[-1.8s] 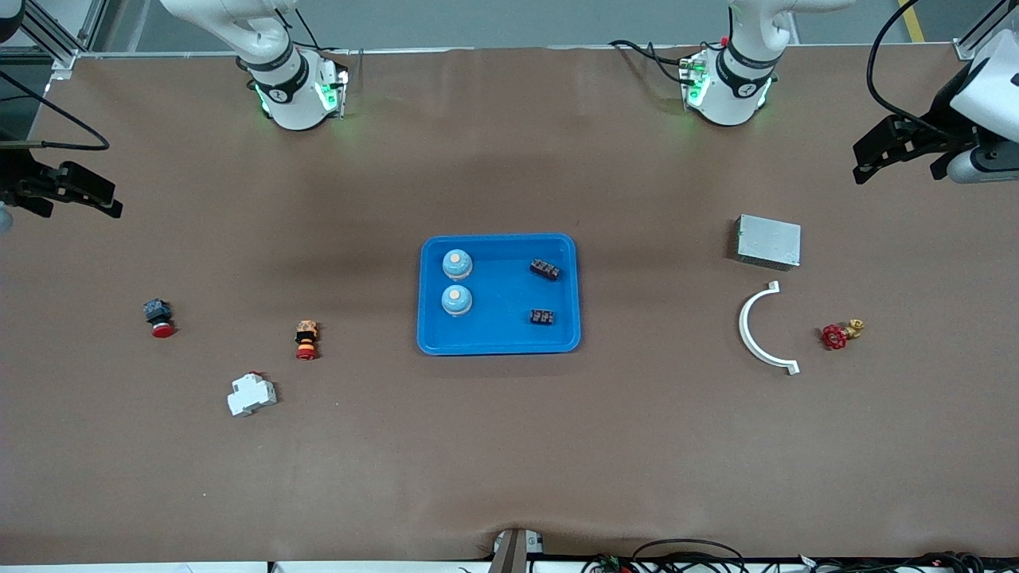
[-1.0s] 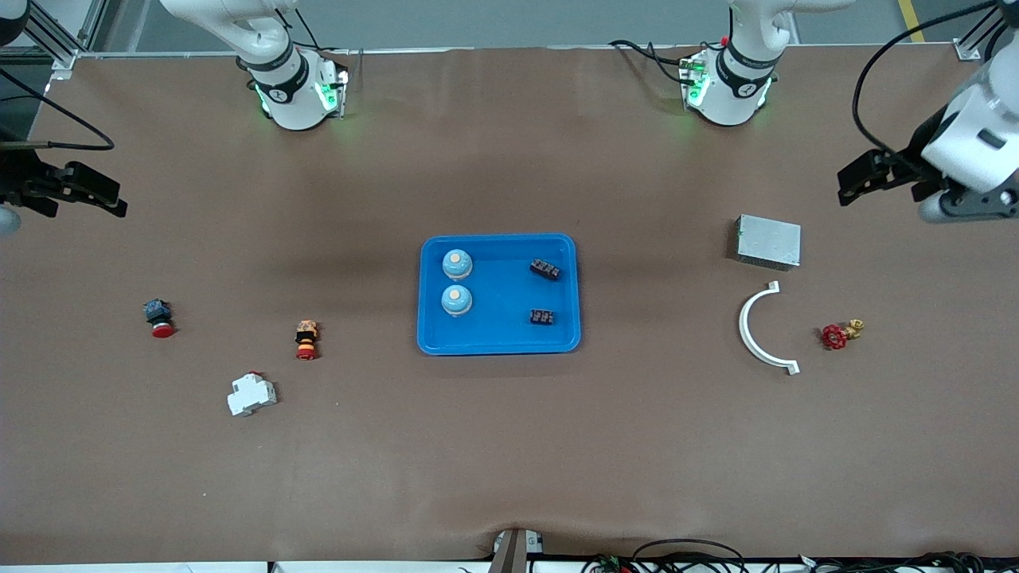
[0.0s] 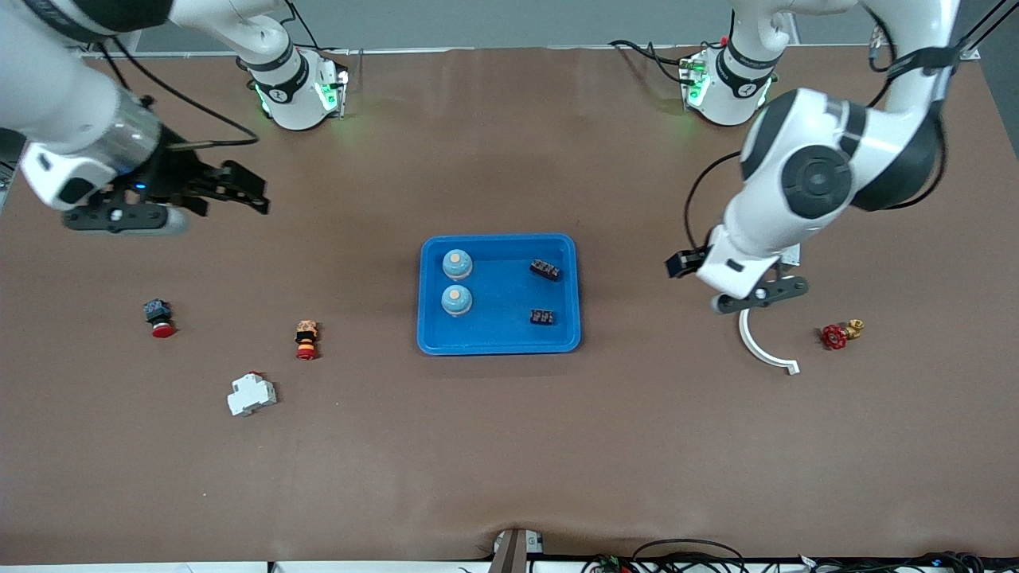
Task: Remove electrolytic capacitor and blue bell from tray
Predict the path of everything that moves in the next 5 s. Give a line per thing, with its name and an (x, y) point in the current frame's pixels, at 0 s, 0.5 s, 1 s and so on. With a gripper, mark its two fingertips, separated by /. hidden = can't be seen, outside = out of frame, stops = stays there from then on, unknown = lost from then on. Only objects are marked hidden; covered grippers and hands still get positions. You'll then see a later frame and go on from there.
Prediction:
black electrolytic capacitor: (545, 269) (545, 269) (545, 269) (545, 269) hidden hidden hidden (549, 292) (600, 308) (649, 313) (678, 318)
robot's left gripper: (678, 274)/(728, 261) (607, 293)/(647, 271) (574, 290)/(608, 264) (550, 291)/(580, 263) (534, 295)/(557, 267) (529, 285)/(548, 261) (538, 279)/(547, 269) (549, 293)/(557, 282) (607, 310)/(616, 298) (654, 308)/(662, 296) (679, 308)/(688, 297)
robot's right gripper: (212, 210)/(268, 208) (339, 213)/(393, 219) (397, 231)/(450, 233) (412, 241)/(464, 240) (398, 256)/(448, 250) (404, 265)/(452, 260) (428, 275)/(472, 271) (435, 289)/(478, 286) (435, 296)/(476, 293) (436, 299)/(477, 297) (444, 301)/(472, 300)

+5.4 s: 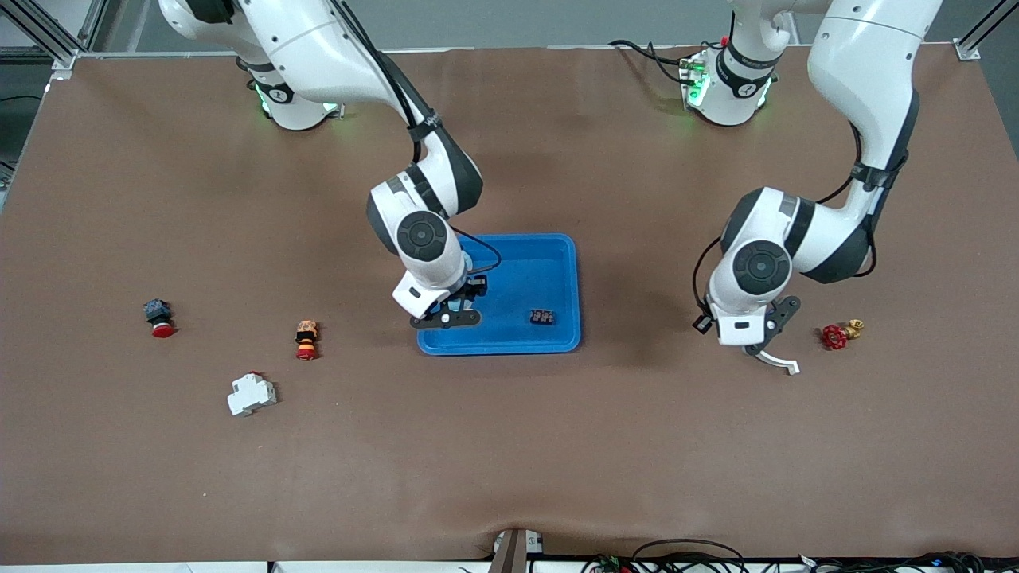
blue bell: (455, 301) (340, 315) (220, 321) (203, 305) (222, 295) (230, 296) stops
black electrolytic capacitor: (704, 323) (731, 327) (756, 330) (785, 330) (788, 328) (790, 328) (792, 326) stops
robot's left gripper: (709, 316)/(718, 305) (727, 322)/(737, 311) (767, 328)/(778, 318) (786, 328)/(798, 319) (786, 321)/(797, 312) (788, 326)/(803, 315) (780, 341)/(817, 316) (696, 328)/(734, 302) (596, 314)/(628, 287) (546, 321)/(561, 289) (540, 323)/(549, 293)
robot's right gripper: (442, 299)/(470, 297) (315, 321)/(346, 309) (189, 329)/(218, 310) (185, 312)/(211, 295) (208, 301)/(233, 285) (213, 303)/(237, 287) (221, 307)/(245, 291) (218, 309)/(247, 290) (230, 289)/(270, 272) (342, 256)/(388, 256) (419, 247)/(462, 251)

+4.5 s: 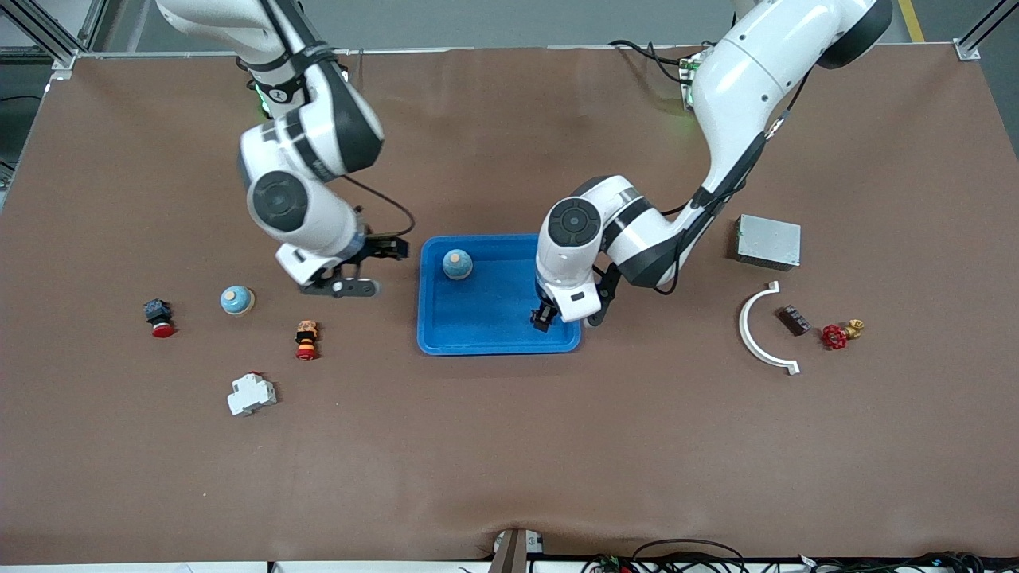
blue bell: (457, 264) (457, 264) (457, 264) (457, 264) (457, 264) (456, 265) (394, 278) (302, 304) (255, 335) (208, 367) (197, 374)
black electrolytic capacitor: (541, 317) (541, 317) (541, 317) (554, 326) (600, 332) (656, 325) (680, 317) (688, 314) (694, 312) stops
robot's left gripper: (544, 323)/(559, 290) (539, 323)/(549, 293) (538, 319)/(544, 302) (538, 330)/(542, 317) (603, 338)/(610, 324) (670, 323)/(680, 311) (691, 311)/(701, 301) (695, 311)/(705, 301) (700, 320)/(721, 299) (695, 339)/(726, 308) (712, 342)/(748, 311)
robot's right gripper: (351, 254)/(397, 255) (421, 247)/(464, 252) (428, 259)/(469, 263) (434, 260)/(474, 265) (435, 261)/(473, 266) (448, 261)/(476, 263) (402, 264)/(432, 263) (249, 307)/(283, 294) (169, 371)/(196, 345) (179, 387)/(198, 360) (181, 386)/(199, 360)

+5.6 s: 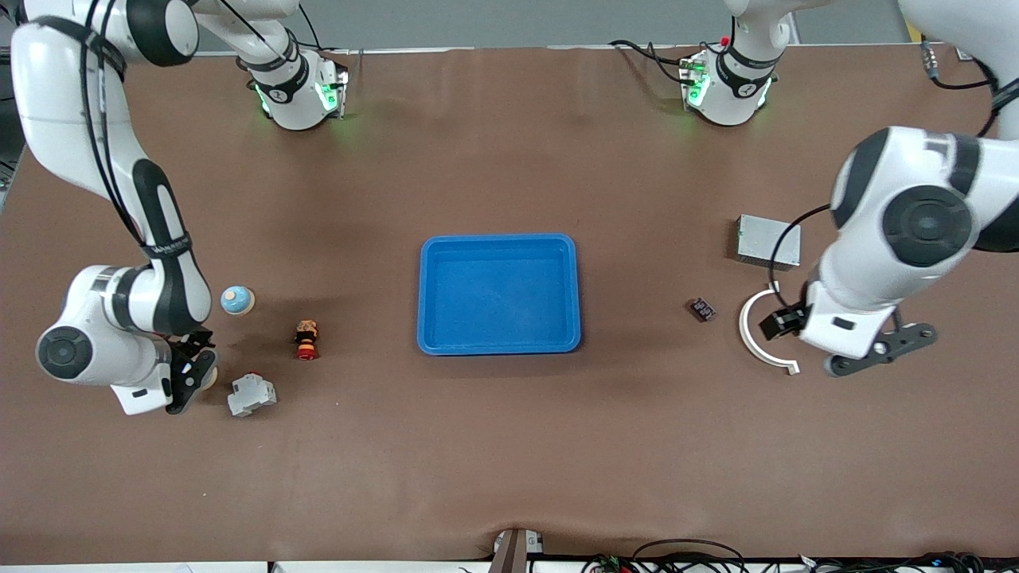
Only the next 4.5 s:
robot's left gripper: (775, 333)/(829, 311) (848, 320)/(913, 306) (876, 289)/(948, 279) (906, 212)/(979, 199) (887, 180)/(956, 170) (873, 167)/(942, 161) (866, 153)/(935, 148) (882, 153)/(952, 146) (882, 161)/(953, 154) (880, 161)/(951, 155)
robot's right gripper: (183, 385)/(208, 347) (199, 320)/(241, 291) (195, 236)/(246, 226) (112, 209)/(171, 204) (23, 201)/(92, 201) (5, 200)/(75, 201) (26, 193)/(94, 192) (28, 196)/(95, 196) (29, 196)/(96, 196) (34, 202)/(100, 201)

